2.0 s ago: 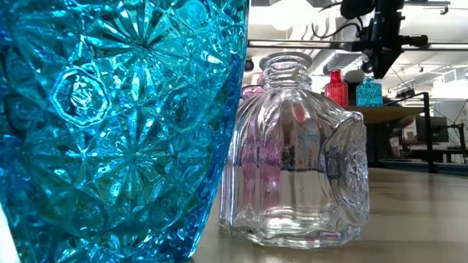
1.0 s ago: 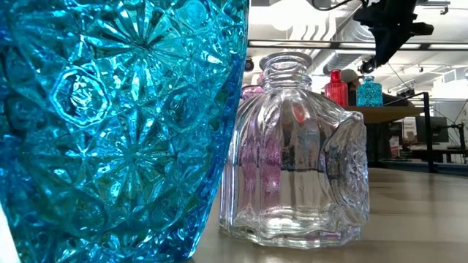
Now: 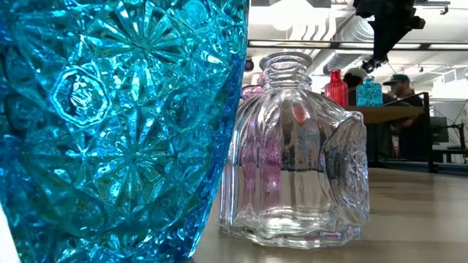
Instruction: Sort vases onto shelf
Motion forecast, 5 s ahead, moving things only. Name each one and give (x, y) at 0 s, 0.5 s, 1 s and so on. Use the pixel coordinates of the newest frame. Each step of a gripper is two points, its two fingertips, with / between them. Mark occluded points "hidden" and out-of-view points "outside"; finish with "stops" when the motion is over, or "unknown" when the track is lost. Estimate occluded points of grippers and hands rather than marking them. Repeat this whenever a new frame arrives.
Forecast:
robot's left gripper: (191, 25)/(191, 19) (221, 29)/(223, 20) (242, 36)/(243, 27) (245, 70)/(247, 63) (248, 67)/(250, 59) (251, 60)/(253, 50) (250, 76)/(252, 67) (255, 87)/(258, 78) (256, 87)/(258, 82) (256, 87)/(256, 86) (256, 87)/(256, 86)
robot's right gripper: (376, 60)/(378, 60) (376, 60)/(378, 60) (376, 60)/(378, 60) (376, 60)/(378, 60) (377, 62)/(379, 62) (382, 73)/(383, 73) stops

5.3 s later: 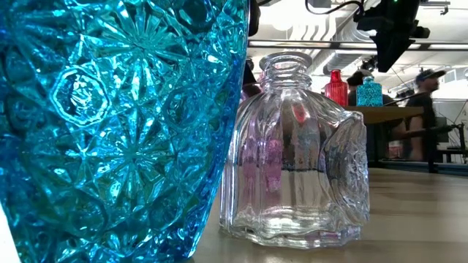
pink swirled glass vase: (254, 137) (258, 126) (269, 103) (280, 80) (290, 72) (299, 66) (305, 61) (306, 61) (306, 61) (309, 58) (311, 56)
robot's left gripper: (257, 83)/(257, 82) (261, 69)/(262, 69) (267, 47)/(267, 47) (276, 21)/(276, 21) (281, 23)/(281, 23) (291, 16)/(291, 16) (295, 13)/(295, 12) stops
robot's right gripper: (381, 73)/(383, 73) (380, 70)/(382, 71) (380, 67)/(381, 67) (369, 57)/(374, 63) (350, 31)/(354, 45) (335, 33)/(332, 49) (324, 43)/(315, 57) (317, 15)/(305, 32) (297, 29)/(287, 43) (292, 28)/(285, 42) (290, 34)/(287, 38)

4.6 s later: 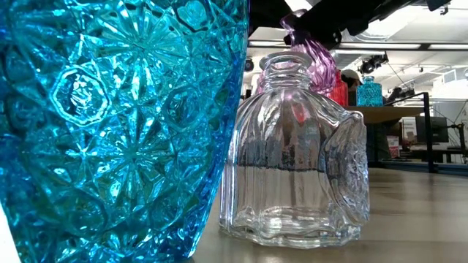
pink swirled glass vase: (310, 58) (311, 56) (309, 51) (306, 47) (304, 43) (284, 40) (276, 45) (276, 47) (273, 66) (267, 82) (266, 83)
robot's left gripper: (297, 9)/(297, 9) (297, 10)/(297, 9) (297, 12)/(298, 7) (290, 7)/outside outside (248, 7)/outside (236, 12)/(235, 4) (231, 16)/(230, 9) (225, 22)/(224, 15) stops
robot's right gripper: (292, 29)/(285, 41) (290, 34)/(287, 38) (289, 34)/(287, 39) (289, 34)/(287, 39) (285, 22)/(284, 27) (272, 17)/(272, 21) (268, 23)/(270, 26) (271, 21)/(274, 23) (266, 37)/(269, 39) (259, 62)/(262, 64) (258, 68)/(262, 69)

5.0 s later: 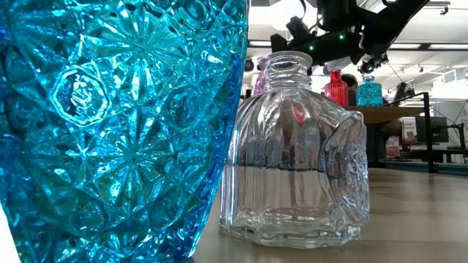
pink swirled glass vase: (266, 83) (266, 83) (266, 83) (265, 82) (259, 67) (253, 56) (250, 58) (253, 70) (262, 75) (266, 83) (270, 85)
robot's left gripper: (224, 22)/(223, 16) (217, 29)/(216, 23) (214, 25)/(213, 19) (214, 25)/(212, 18) (214, 25)/(212, 18) (214, 25)/(212, 19) (213, 25)/(211, 19) (209, 27)/(207, 21) stops
robot's right gripper: (258, 68)/(262, 69) (260, 69)/(264, 71) (261, 70)/(264, 72) (261, 65)/(265, 66) (257, 47)/(260, 49) (243, 16)/(247, 19) (243, 46)/(247, 48) (248, 61)/(252, 63) (253, 61)/(257, 63) (260, 70)/(264, 71) (263, 71)/(267, 73)

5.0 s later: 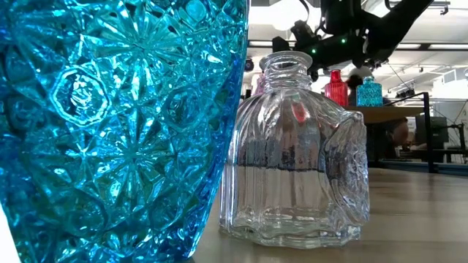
robot's left gripper: (209, 28)/(207, 22) (209, 28)/(207, 22) (209, 28)/(207, 22) (209, 28)/(207, 22) (209, 28)/(207, 22) (209, 28)/(207, 22) (209, 28)/(207, 22) (207, 29)/(205, 23) (198, 34)/(196, 28) (188, 41)/(186, 37) (163, 43)/(161, 40)
robot's right gripper: (263, 71)/(267, 73) (264, 73)/(268, 75) (263, 73)/(267, 75) (263, 73)/(267, 74) (261, 69)/(269, 73) (255, 62)/(264, 66) (256, 63)/(265, 66) (263, 42)/(271, 47) (284, 19)/(289, 28) outside/(299, 14) outside

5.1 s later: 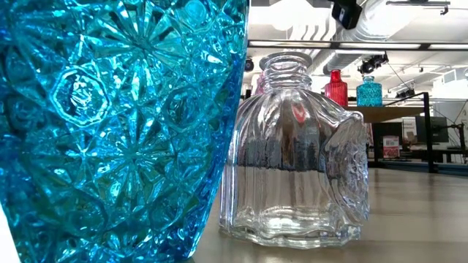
robot's left gripper: (157, 40)/(155, 36) (135, 16)/(134, 10) (133, 10)/(132, 4) stops
robot's right gripper: outside outside/(290, 7) outside/(287, 15) outside/(297, 25) (314, 13)/(280, 56) (305, 39)/(270, 72) (301, 48)/(265, 78) (304, 45)/(266, 77) (291, 64)/(251, 92) (277, 70)/(256, 85) (277, 74)/(261, 85)

